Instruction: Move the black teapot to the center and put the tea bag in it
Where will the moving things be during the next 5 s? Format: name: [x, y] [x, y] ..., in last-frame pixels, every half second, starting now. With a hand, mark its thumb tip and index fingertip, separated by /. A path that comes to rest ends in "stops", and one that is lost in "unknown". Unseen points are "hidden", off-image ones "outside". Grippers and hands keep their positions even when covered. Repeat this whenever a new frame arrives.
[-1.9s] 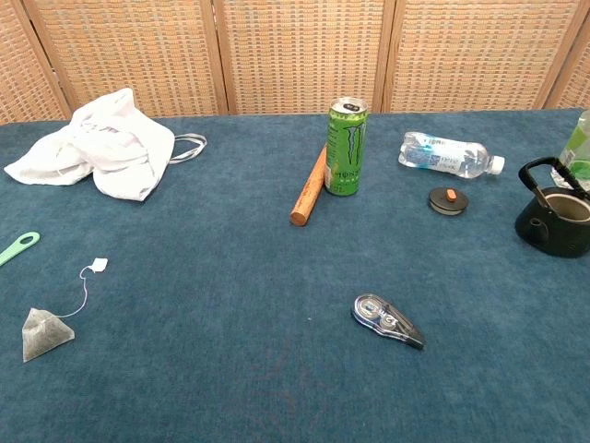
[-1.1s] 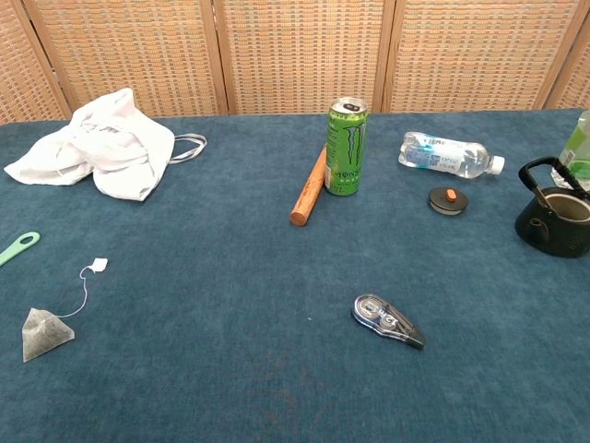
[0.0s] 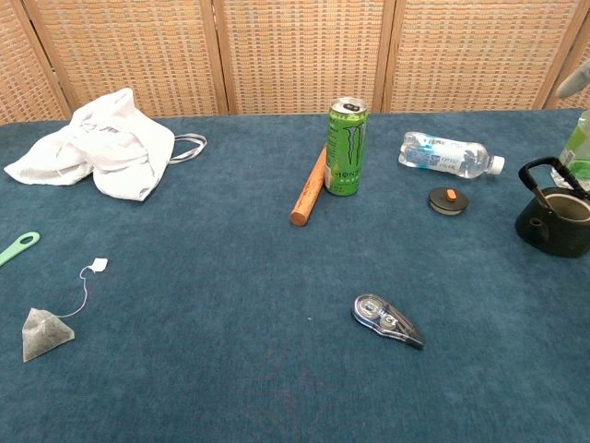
black teapot: [556, 216] [556, 216] [556, 216] [556, 216] [556, 216] [556, 216] [561, 217] [562, 218] [569, 227] [578, 230] [574, 227]
right robot hand: [588, 102]/[560, 94] [568, 111]/[515, 107] [535, 117]/[486, 125] [531, 136]/[488, 147] [533, 152]/[496, 164] [538, 161]/[512, 174] [549, 150]/[530, 168] [567, 150]/[552, 172] [578, 173]/[564, 195] [588, 175]/[580, 194] [588, 168]/[587, 182]

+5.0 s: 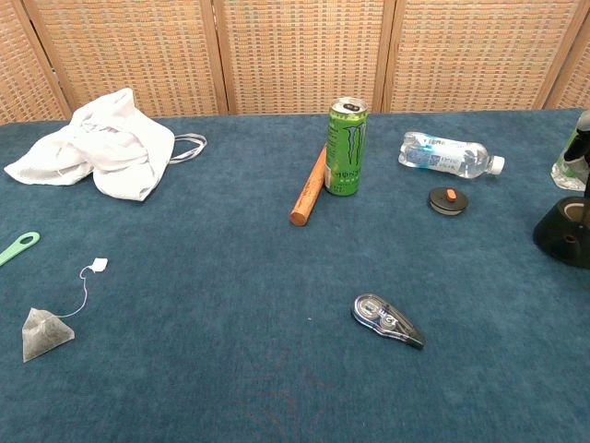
black teapot: [574, 227] [567, 226] [547, 219] [512, 215] [447, 211] [384, 218] [345, 217] [332, 235] [326, 254] [329, 267] [334, 272]
right robot hand: [588, 168]/[587, 182] [584, 163]/[581, 180] [570, 157]/[564, 173] [534, 148]/[530, 164] [469, 136]/[467, 155] [399, 144]/[395, 162] [350, 148]/[349, 166] [335, 167]/[333, 185] [324, 186]/[327, 199] [308, 209]/[327, 206] [305, 222]/[322, 202]

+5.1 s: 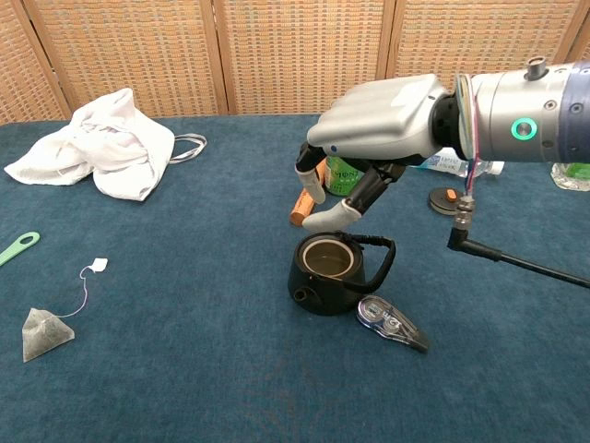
left robot hand: outside outside outside [0, 162]/[13, 85] [0, 204]/[72, 137] [27, 226]/[91, 182] [47, 239]/[94, 210] [63, 253]/[97, 230] [78, 269]/[101, 248] [88, 270]/[104, 254] [89, 272]/[105, 257]
right robot hand: [305, 223]/[321, 200] [383, 154]/[395, 141] [505, 96]/[518, 86] outside outside outside outside outside outside outside outside

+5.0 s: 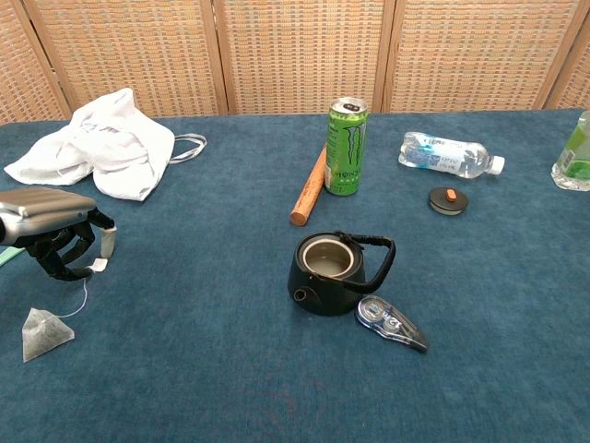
pyramid tea bag: [45, 332] [45, 332] [45, 332] [45, 332] [45, 332] [45, 332] [74, 312] [137, 287] [246, 241] [271, 224] [300, 231]
left robot hand: [89, 272]/[105, 257] [91, 274]/[103, 260] [93, 276]/[101, 264] [94, 271]/[96, 269] [97, 269]/[98, 266] [97, 233]/[99, 230] [123, 201]/[126, 198] [168, 184]/[171, 180] [220, 131]/[223, 127] [273, 94]/[275, 91] [309, 97]/[311, 95]

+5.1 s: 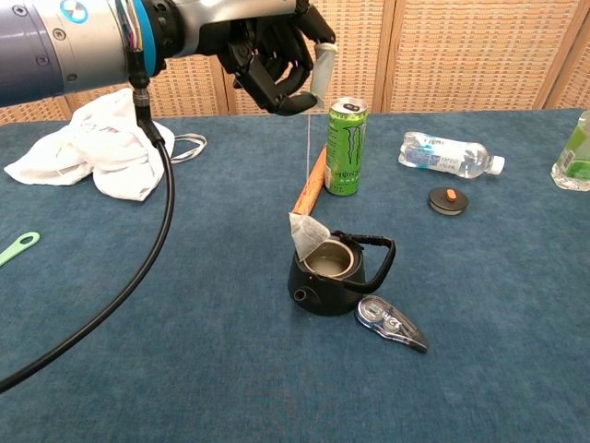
pyramid tea bag: [307, 234] [322, 242] [324, 246] [329, 256] [328, 256] [328, 257] [328, 258] [328, 258] [328, 258] [329, 258] [331, 263]
left robot hand: [315, 100]/[317, 98] [324, 133]/[325, 130] [320, 216]/[322, 213] [274, 260]/[277, 258] [242, 264]/[246, 262] [222, 263]/[238, 256] [213, 256]/[259, 235] [206, 248]/[286, 226] [232, 258]/[305, 243] [251, 270]/[313, 257] [262, 274]/[326, 265]

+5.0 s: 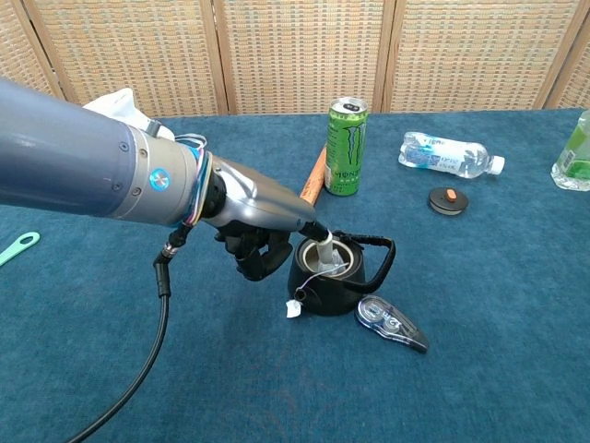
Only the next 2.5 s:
left robot hand: [262, 274]/[326, 265] [225, 227]/[301, 204] [98, 165]/[162, 117] [0, 134]/[4, 69] outside outside

